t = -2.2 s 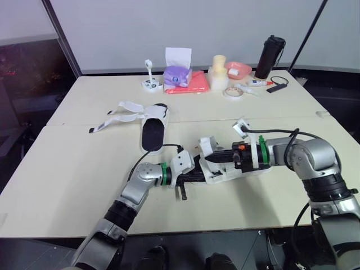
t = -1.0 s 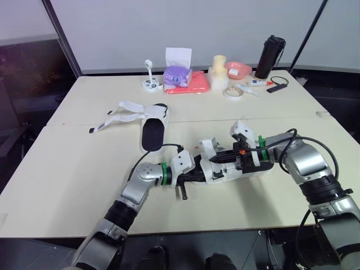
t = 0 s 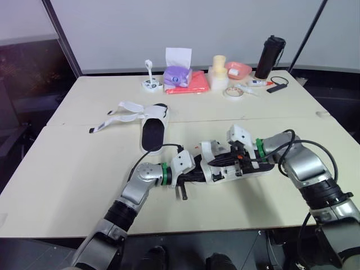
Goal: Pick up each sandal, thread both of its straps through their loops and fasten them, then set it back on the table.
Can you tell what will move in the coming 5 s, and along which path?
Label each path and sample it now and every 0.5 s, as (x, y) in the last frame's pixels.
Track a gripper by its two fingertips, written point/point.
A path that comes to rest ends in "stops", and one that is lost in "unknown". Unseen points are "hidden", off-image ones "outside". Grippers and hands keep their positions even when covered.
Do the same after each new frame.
right gripper: (209, 161)/(208, 164) (203, 161)/(202, 163) (209, 167)/(208, 170) (219, 170)/(219, 184) (231, 172)/(233, 201) (225, 174)/(224, 198) (220, 175)/(214, 195) (212, 186)/(208, 207) (212, 188)/(209, 199) (215, 198)/(213, 202) (222, 222)/(222, 226)

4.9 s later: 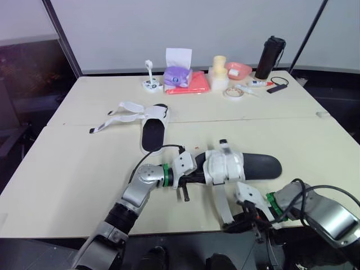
white and black sandal: (234, 169) (231, 170) (231, 168) (230, 168) (230, 168) (229, 168) (228, 167) (225, 167) (219, 169) (232, 148) (252, 136)
white and black sandal: (152, 127) (152, 127) (152, 127) (152, 127) (152, 127) (151, 127) (149, 127) (147, 127) (147, 127) (147, 127) (143, 128)
left gripper: (212, 178)/(212, 181) (211, 178)/(211, 181) (211, 177)/(211, 180) (211, 177)/(211, 180) (210, 177)/(210, 180) (210, 177)/(210, 180) (198, 167)/(198, 169) (185, 157)/(185, 159) (178, 151)/(178, 154) (175, 147)/(175, 150) (175, 146)/(175, 148)
right gripper: (223, 226)/(223, 230) (221, 204)/(221, 209) (209, 170)/(209, 173) (209, 150)/(207, 165) (206, 136)/(202, 155) (215, 117)/(208, 137) (232, 122)/(226, 144) (222, 139)/(225, 158) (200, 151)/(206, 160) (214, 128)/(216, 133) (241, 113)/(242, 118)

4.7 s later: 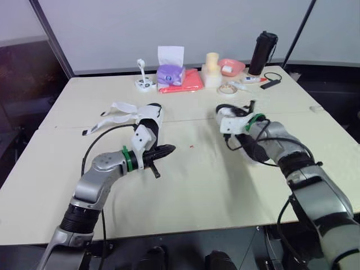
white and black sandal: (243, 133) (258, 139) (262, 141) (265, 141) stops
white and black sandal: (147, 127) (140, 128) (143, 128) (146, 128) (149, 127) (147, 127) (152, 124) (165, 136) (178, 151) (190, 160) (193, 167)
left gripper: (175, 146)/(175, 148) (175, 146)/(175, 148) (175, 145)/(175, 147) (145, 111)/(156, 121) (147, 105)/(152, 114) (151, 107)/(153, 114) (155, 107)/(156, 111) (168, 121)/(168, 125) (183, 139)/(183, 142) (195, 151)/(194, 154) (197, 154)/(196, 157)
right gripper: (228, 110)/(228, 115) (249, 115)/(250, 120) (253, 114)/(249, 129) (224, 145)/(213, 169) (218, 145)/(205, 166) (219, 146)/(204, 165) (221, 145)/(206, 164) (230, 142)/(214, 161) (240, 137)/(225, 157) (246, 135)/(230, 155) (245, 137)/(229, 157)

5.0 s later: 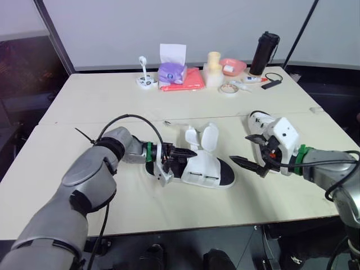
left gripper: (197, 154)/(196, 157) (192, 142)/(186, 160) (179, 136)/(180, 152) (166, 130)/(174, 144) (163, 127)/(174, 140) (184, 134)/(191, 136) (195, 109)/(197, 110) (192, 107)/(194, 108) (191, 106)/(193, 107) (191, 160)/(190, 162) (182, 181)/(178, 197)
right gripper: (245, 137)/(229, 157) (241, 145)/(226, 167) (232, 154)/(223, 167) (223, 163)/(220, 167) (213, 169)/(212, 172) (209, 171)/(208, 174) stops

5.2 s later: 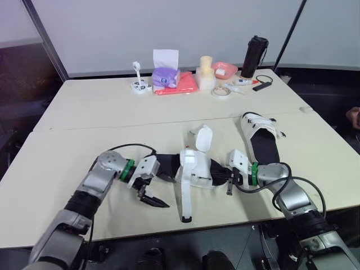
left gripper: (175, 181)/(170, 206) (179, 187)/(185, 199) (194, 197)/(196, 199) (193, 179)/(196, 181) (194, 148)/(196, 149) (196, 153)/(198, 154) (198, 151)/(200, 152) (199, 149)/(201, 150) (200, 150)/(201, 151) (199, 156)/(201, 157) (196, 165)/(197, 169)

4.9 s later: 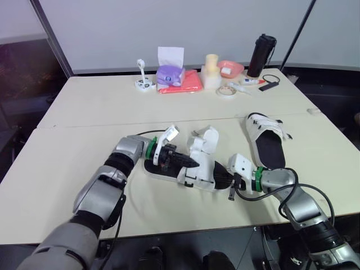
left gripper: (197, 164)/(200, 165) (189, 170)/(188, 181) (180, 184)/(178, 200) (180, 189)/(181, 207) (187, 188)/(190, 203) (190, 197)/(189, 201) (193, 186)/(192, 190) (199, 178)/(198, 182) (195, 167)/(195, 170) (202, 155)/(202, 158) (203, 150)/(204, 153)

